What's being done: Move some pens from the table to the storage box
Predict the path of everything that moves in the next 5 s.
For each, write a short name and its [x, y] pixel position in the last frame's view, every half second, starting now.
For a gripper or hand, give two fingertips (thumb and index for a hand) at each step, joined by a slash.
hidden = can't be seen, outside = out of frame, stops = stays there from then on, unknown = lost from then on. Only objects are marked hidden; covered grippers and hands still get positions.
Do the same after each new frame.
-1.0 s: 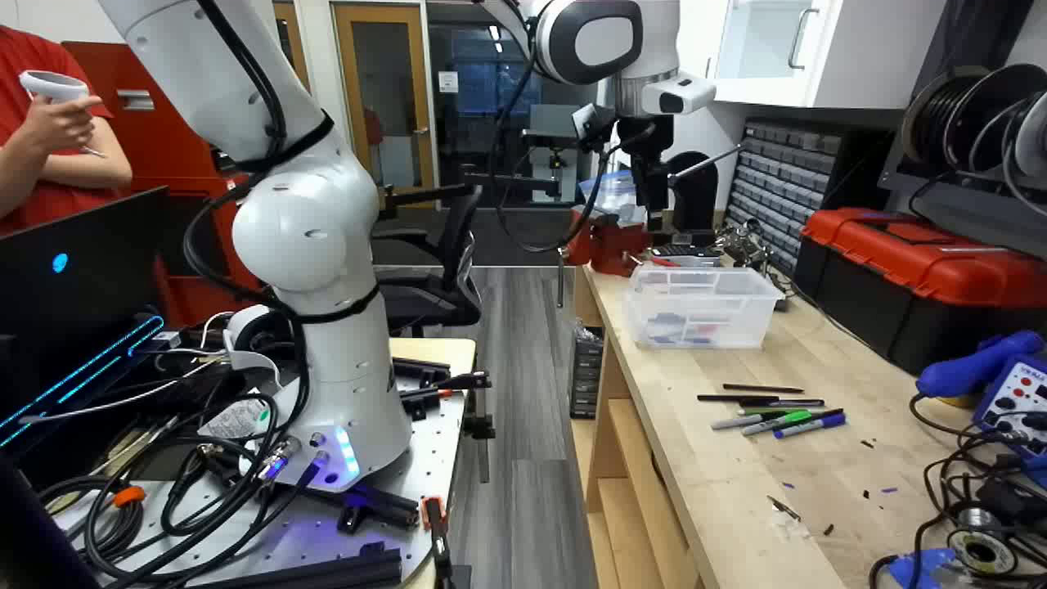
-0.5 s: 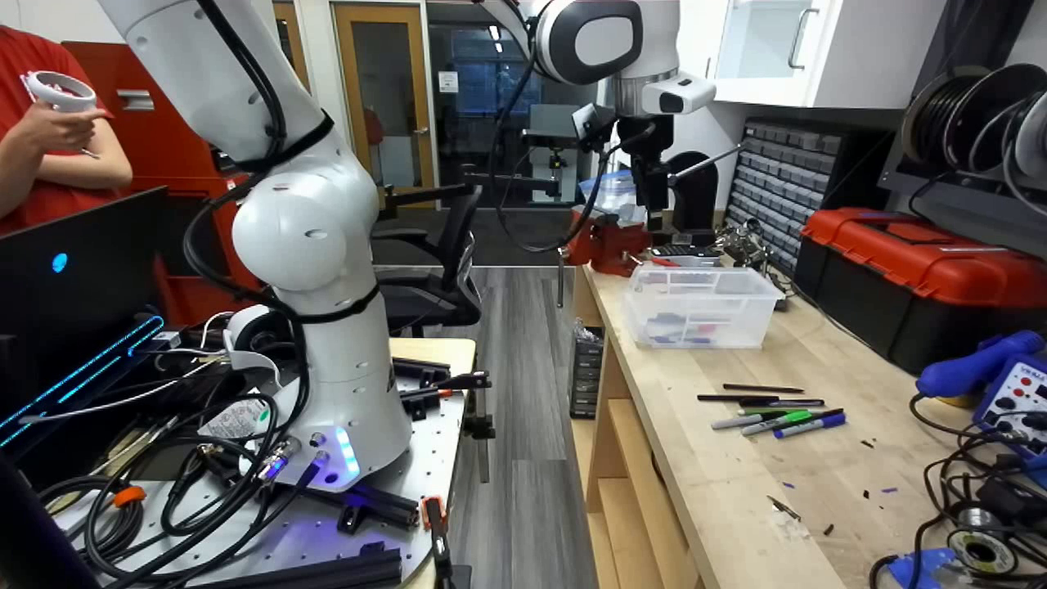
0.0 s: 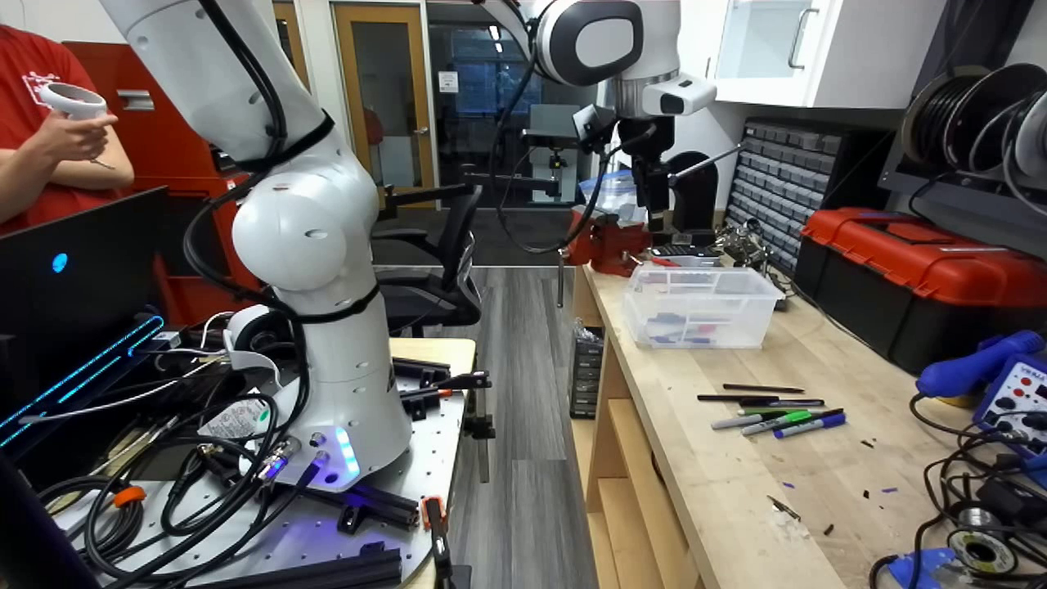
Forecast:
human hand: [62, 110]/[116, 119] [85, 136]/[135, 148] [109, 163]/[153, 177] [110, 164]/[153, 177] [58, 108]/[108, 116] [65, 115]/[110, 128] [81, 135]/[123, 146] [85, 151]/[125, 164] [80, 162]/[119, 177] [72, 171]/[112, 186] [61, 165]/[98, 182]
gripper: [657, 229]/[645, 206] [678, 234]/[664, 210] [699, 280]/[680, 257] [729, 311]/[707, 287] [735, 318]/[714, 294] [732, 323]/[711, 299] [732, 345]/[712, 320] [743, 367]/[722, 341] [743, 386]/[723, 359] [737, 399]/[717, 372] [727, 407]/[711, 381]

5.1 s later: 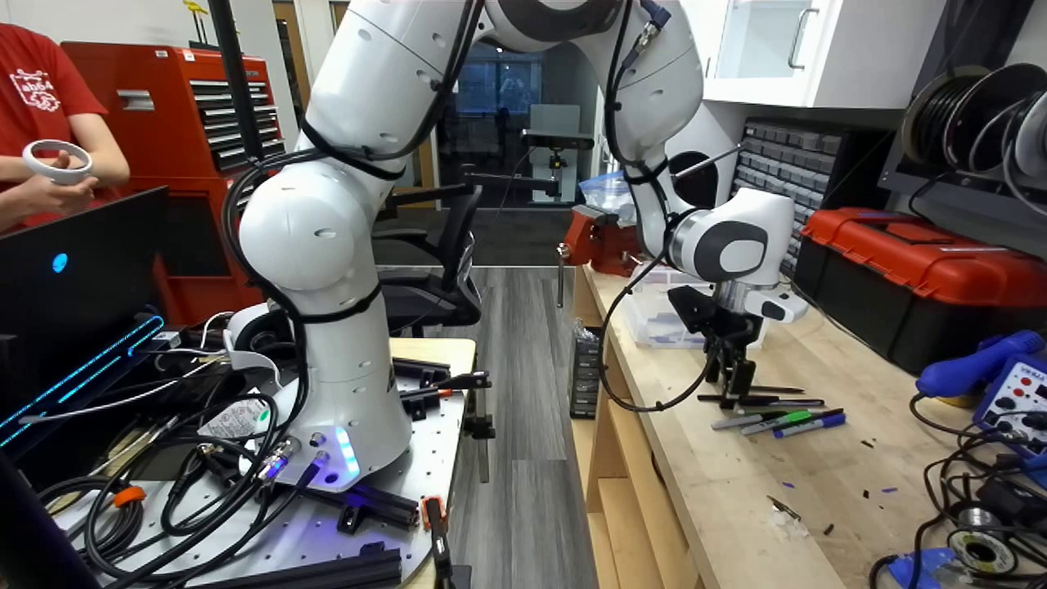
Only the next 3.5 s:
slim dark pen: [762, 388] [772, 382] [781, 375] [773, 345] [752, 298] [731, 251] [707, 257] [700, 274]
black pen: [738, 398] [745, 388] [751, 378] [743, 348] [724, 303] [706, 258] [686, 265] [678, 280]
human hand: [59, 164]/[97, 182] [44, 132]/[84, 147] [29, 101]/[72, 113] [46, 89]/[88, 100] [84, 89]/[123, 100] [122, 90]/[158, 100] [133, 107]/[168, 116] [119, 98]/[163, 108]
gripper: [726, 407]/[711, 382] [727, 400]/[720, 389] [732, 392]/[728, 386] [755, 344]/[751, 338] [745, 282]/[740, 277] [709, 254]/[705, 250] [681, 269]/[677, 264] [676, 288]/[670, 281]

